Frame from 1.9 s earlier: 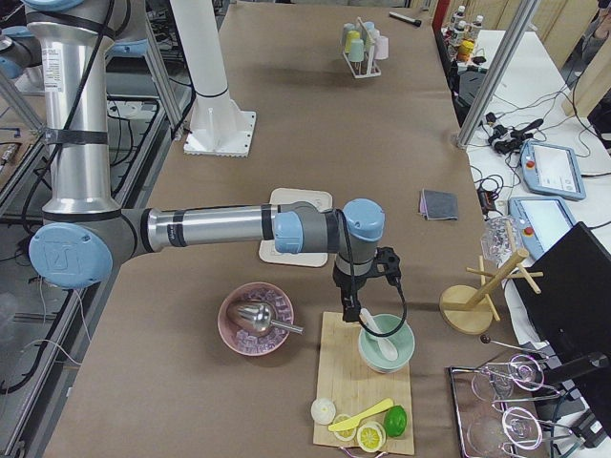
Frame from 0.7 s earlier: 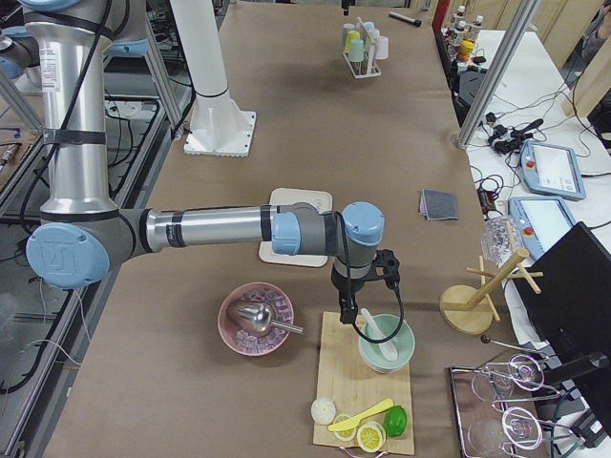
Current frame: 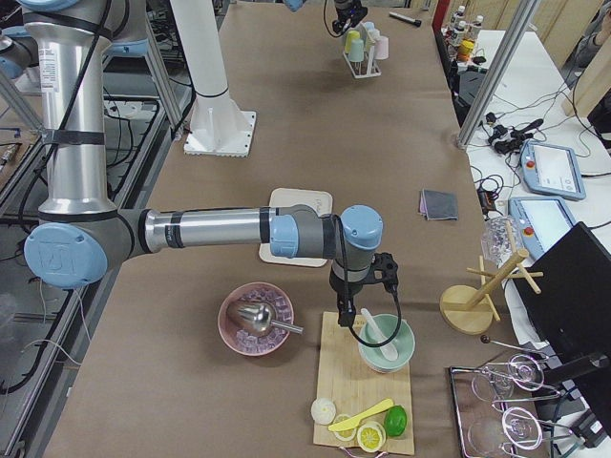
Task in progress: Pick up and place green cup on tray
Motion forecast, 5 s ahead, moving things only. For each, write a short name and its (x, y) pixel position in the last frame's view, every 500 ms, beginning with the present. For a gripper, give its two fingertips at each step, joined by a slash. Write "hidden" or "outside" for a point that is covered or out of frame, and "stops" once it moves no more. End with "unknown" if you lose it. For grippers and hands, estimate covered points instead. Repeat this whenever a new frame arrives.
robot's left gripper: (354, 20)/(340, 35) (357, 37)/(339, 44) (358, 43)/(341, 44) (356, 44)/(341, 42) (359, 44)/(345, 41) (365, 48)/(351, 44) (365, 50)/(351, 46) (367, 50)/(352, 47) (365, 53)/(350, 49) stops
robot's right gripper: (338, 290)/(343, 322) (340, 283)/(344, 315) (340, 241)/(340, 271) (322, 238)/(321, 265) (301, 241)/(298, 267) (288, 247)/(285, 271) (282, 248)/(279, 267) (275, 253)/(275, 254) (276, 255)/(275, 258) (278, 253)/(275, 267) (281, 255)/(278, 268)

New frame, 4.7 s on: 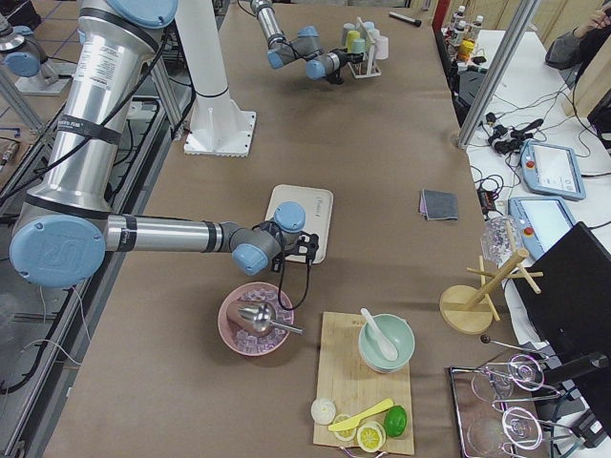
pale green cup: (358, 49) (358, 49) (358, 49) (359, 49) (359, 48) (359, 48) (359, 48) (359, 48) (360, 46) (357, 37) (341, 39)
cream rectangular tray: (298, 223) (298, 224) (298, 224) (302, 224) (320, 210) (345, 185) (364, 161) (361, 144) (349, 138) (343, 135) (339, 135)
robot's left gripper: (361, 55)/(346, 51) (361, 53)/(347, 49) (364, 54)/(350, 50) (366, 53)/(352, 48) (366, 49)/(352, 44) (365, 49)/(352, 44) (366, 48)/(353, 42) (365, 47)/(353, 42) (365, 46)/(355, 42) (363, 37)/(354, 33) (354, 25)/(343, 22)
robot's right gripper: (280, 254)/(276, 268) (281, 258)/(279, 264) (281, 259)/(280, 264) (282, 259)/(282, 260) (299, 248)/(299, 250) (330, 222)/(330, 224) (359, 195)/(359, 197) (352, 175)/(352, 176) (336, 164)/(336, 166) (332, 160)/(332, 161) (330, 161)/(330, 162)

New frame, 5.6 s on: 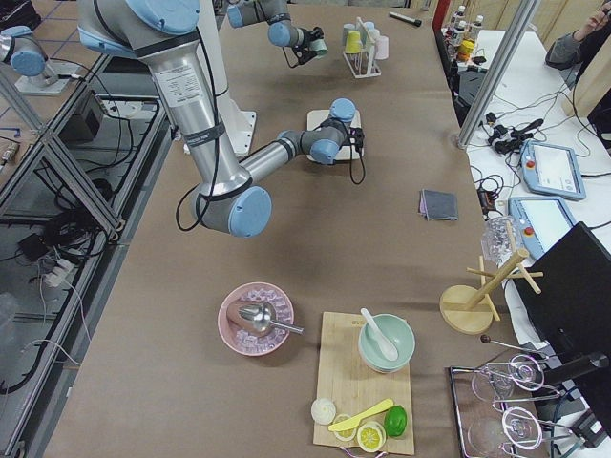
pale green cup: (319, 47) (321, 73) (324, 94) (329, 103) (335, 109) (341, 114) (340, 119) (339, 122) (338, 124) stops
robot's left gripper: (321, 38)/(310, 46) (318, 69)/(309, 80) (323, 94)/(315, 105) (328, 107)/(320, 117) (338, 117)/(332, 126) (341, 117)/(337, 128) (340, 121)/(337, 132) (340, 125)/(337, 135) (337, 128)/(335, 137) stops
robot's right gripper: (328, 161)/(328, 162) (329, 161)/(329, 162) (338, 155)/(338, 169) (358, 164)/(357, 186) (349, 185)/(349, 208) (338, 210)/(340, 234) (326, 259)/(331, 286) (321, 286)/(322, 318) (320, 288)/(321, 321) stops

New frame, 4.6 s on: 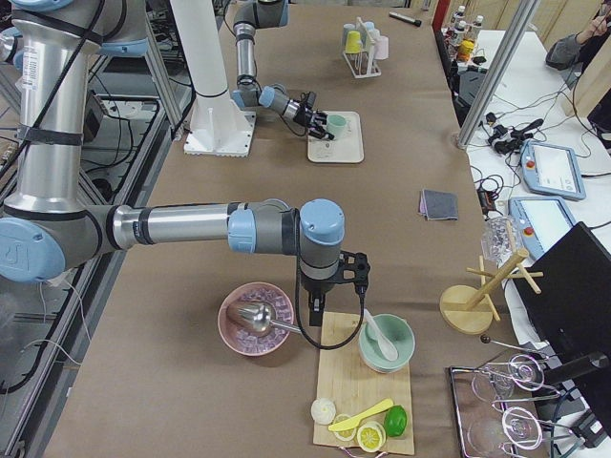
robot's left gripper: (335, 129)/(333, 139) (334, 125)/(331, 138) (335, 111)/(330, 123) (332, 93)/(325, 103) (338, 77)/(328, 88) (362, 47)/(351, 59) (367, 9)/(359, 19) outside outside outside outside

